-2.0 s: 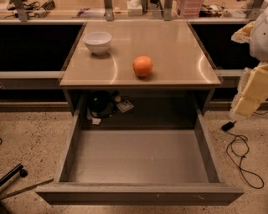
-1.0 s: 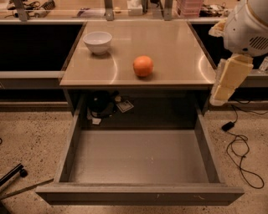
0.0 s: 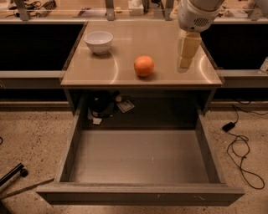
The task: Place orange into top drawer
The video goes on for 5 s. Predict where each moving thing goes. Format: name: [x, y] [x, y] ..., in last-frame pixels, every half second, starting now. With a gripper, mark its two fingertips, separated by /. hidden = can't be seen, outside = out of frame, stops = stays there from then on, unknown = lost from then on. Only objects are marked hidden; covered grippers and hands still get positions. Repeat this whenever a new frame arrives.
robot gripper with yellow fingers: [182, 71]/[171, 16] [174, 71]/[163, 18] [168, 72]/[157, 21] [164, 75]/[152, 26] [158, 78]/[145, 31] [151, 78]/[137, 34] [147, 77]/[132, 34] [149, 78]/[134, 36] [150, 80]/[135, 40] [151, 82]/[136, 43] [150, 83]/[136, 47]

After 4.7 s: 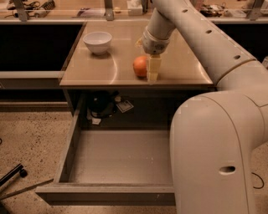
orange: [143, 66] [143, 66] [143, 66] [142, 65] [142, 65] [149, 55] [149, 73] [146, 97] [146, 100] [148, 115] [144, 127]
robot gripper with yellow fingers: [151, 83]/[137, 45] [149, 83]/[135, 48] [146, 83]/[134, 51] [142, 80]/[135, 56] [142, 78]/[136, 55] [145, 70]/[144, 43] [142, 89]/[143, 61] [139, 113]/[140, 85] [139, 116]/[140, 89] [141, 128]/[143, 104] [136, 140]/[140, 117]

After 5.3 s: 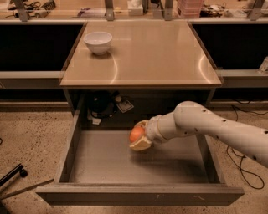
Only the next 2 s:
orange: [139, 135] [137, 143] stops
robot gripper with yellow fingers: [131, 147]/[136, 126] [130, 154]/[136, 133] stops

